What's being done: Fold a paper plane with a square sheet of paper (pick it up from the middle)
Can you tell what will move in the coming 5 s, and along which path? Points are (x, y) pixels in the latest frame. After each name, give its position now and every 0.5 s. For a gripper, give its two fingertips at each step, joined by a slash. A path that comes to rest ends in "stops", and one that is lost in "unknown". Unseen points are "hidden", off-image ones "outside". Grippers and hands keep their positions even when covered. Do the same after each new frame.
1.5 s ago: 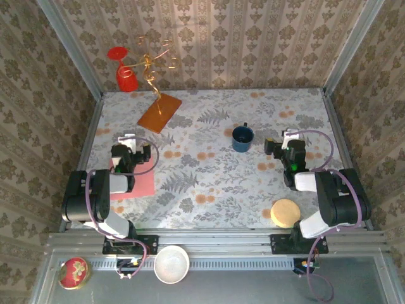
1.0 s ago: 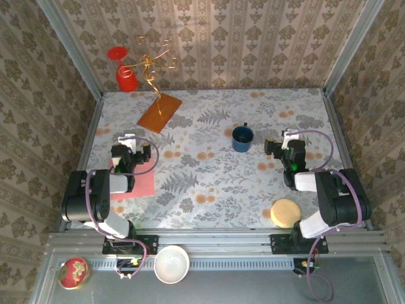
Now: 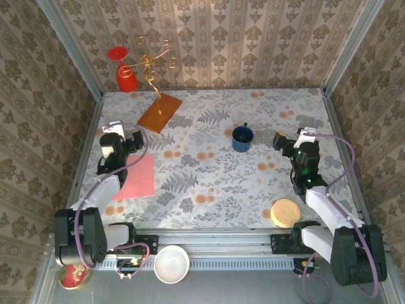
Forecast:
pink square paper sheet: (132, 176) (137, 175) (143, 173) (170, 176) (187, 179) (188, 178) (195, 176) (204, 174) (204, 174) (202, 172) (199, 172)
robot's left gripper: (112, 137)/(135, 132) (115, 165)/(131, 152) (133, 175)/(146, 165) (173, 175)/(185, 167) (169, 168)/(182, 157) (146, 173)/(161, 158) (159, 174)/(175, 163) (188, 170)/(203, 165) (191, 172)/(207, 169) (191, 172)/(207, 169) (192, 172)/(203, 171)
robot's right gripper: (283, 132)/(306, 137) (276, 128)/(295, 139) (258, 144)/(276, 155) (232, 160)/(251, 166) (215, 166)/(229, 170) (190, 180)/(201, 180) (209, 181)/(220, 179) (216, 176)/(226, 179) (220, 172)/(226, 175) (217, 173)/(221, 175) (210, 171)/(214, 173)

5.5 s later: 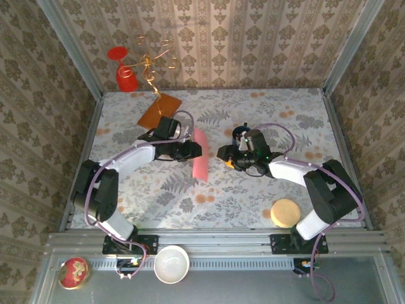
pink square paper sheet: (200, 155) (208, 152) (207, 154) (205, 156) (206, 156) (204, 168) (205, 169) stops
robot's left gripper: (199, 156)/(203, 155) (206, 152)/(209, 150) (200, 155)/(203, 154) (200, 158)/(203, 157) (201, 158)/(204, 155) (194, 171)/(203, 166) (186, 172)/(197, 167) (190, 174)/(201, 172) (194, 174)/(201, 173) stops
robot's right gripper: (217, 155)/(225, 161) (211, 152)/(217, 157) (213, 154)/(216, 157) (215, 157)/(217, 159) (215, 160)/(215, 160) (213, 167)/(213, 167) (207, 169)/(208, 169) (212, 172)/(212, 172) (214, 174)/(214, 174) (220, 165)/(226, 167) (225, 164)/(230, 167)

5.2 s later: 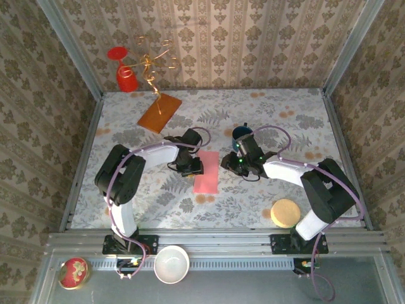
robot's right gripper: (223, 164)/(229, 167) (221, 165)/(225, 167) (217, 171)/(219, 172) (215, 172)/(217, 173) (214, 173)/(216, 174) (214, 162)/(217, 164) (218, 164)/(221, 165) (218, 163)/(221, 165) (215, 169)/(218, 170) (211, 170)/(213, 171) (213, 173)/(214, 173)

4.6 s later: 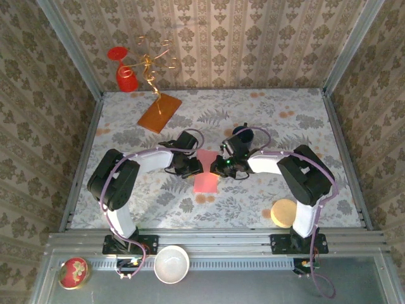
robot's left gripper: (193, 176)/(200, 173) (188, 173)/(195, 171) (202, 170)/(204, 170) (208, 174)/(208, 174) (201, 178)/(201, 178) (187, 174)/(187, 174) (203, 172)/(203, 172) (184, 167)/(184, 167) (200, 165)/(201, 165) (185, 158)/(185, 158) (197, 159)/(197, 159)

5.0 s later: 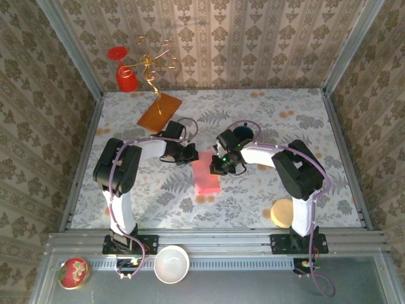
robot's left gripper: (197, 159)/(197, 159) (186, 152)/(186, 152) (200, 155)/(200, 155) (186, 150)/(186, 150) (203, 171)/(203, 171) (201, 178)/(201, 178) (192, 183)/(192, 183) (203, 178)/(203, 178) (191, 189)/(191, 189) (204, 184)/(204, 184) (197, 192)/(197, 192)

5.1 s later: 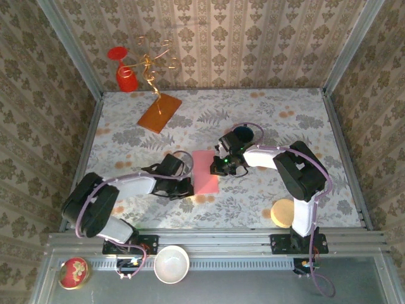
robot's left gripper: (193, 194)/(193, 194) (192, 180)/(194, 179) (195, 170)/(200, 167) (198, 171)/(202, 168) (197, 172)/(202, 169) (197, 172)/(202, 169) (197, 172)/(202, 169) (197, 172)/(202, 169) (198, 166)/(202, 164) (201, 168)/(204, 166) (201, 168)/(203, 167)
robot's right gripper: (214, 175)/(214, 175) (213, 173)/(213, 174) (217, 170)/(224, 172) (222, 184)/(230, 187) (219, 188)/(226, 191) (217, 190)/(222, 192) (217, 189)/(220, 191) (216, 187)/(218, 188) (219, 187)/(220, 187) (216, 184)/(217, 184) (207, 179)/(207, 179)

